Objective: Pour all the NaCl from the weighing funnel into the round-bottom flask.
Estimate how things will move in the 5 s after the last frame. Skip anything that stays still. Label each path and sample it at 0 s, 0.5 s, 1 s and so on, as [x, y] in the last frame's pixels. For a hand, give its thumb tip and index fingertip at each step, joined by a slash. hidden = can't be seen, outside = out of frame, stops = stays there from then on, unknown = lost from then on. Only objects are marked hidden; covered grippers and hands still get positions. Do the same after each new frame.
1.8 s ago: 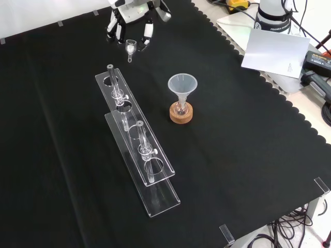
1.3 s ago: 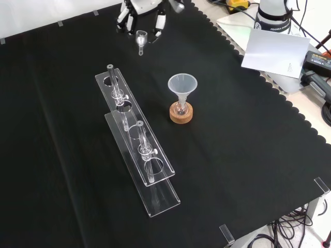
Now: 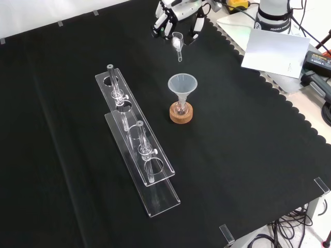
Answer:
glass weighing funnel: [178, 44] [179, 49] [180, 53] [179, 55] [179, 56] [179, 56] [178, 57] [178, 57] [179, 58] [178, 57] [176, 55]
five-fingered robot hand: [187, 43]/[168, 39] [188, 47]/[169, 45] [189, 50]/[170, 49] [188, 52]/[169, 50] [188, 52]/[169, 51] [188, 53]/[168, 53] [187, 53]/[168, 53] [187, 53]/[168, 54] [187, 54]/[168, 55] [186, 52]/[167, 54] [185, 51]/[166, 52]

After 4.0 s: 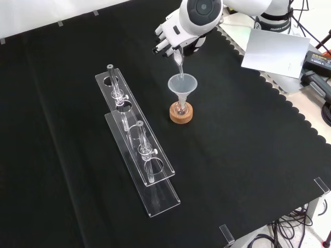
five-fingered robot hand: [187, 54]/[168, 55] [186, 52]/[167, 54] [185, 51]/[166, 52] [184, 50]/[165, 52] [188, 54]/[169, 56] [189, 56]/[171, 58] [188, 55]/[170, 58] [188, 55]/[170, 59] [187, 55]/[170, 61] stops

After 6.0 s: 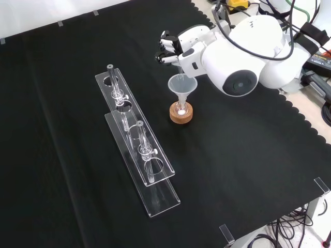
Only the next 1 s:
glass weighing funnel: [179, 63] [177, 57] [176, 54]
five-fingered robot hand: [186, 56]/[169, 64] [185, 51]/[167, 55] [185, 48]/[165, 50]

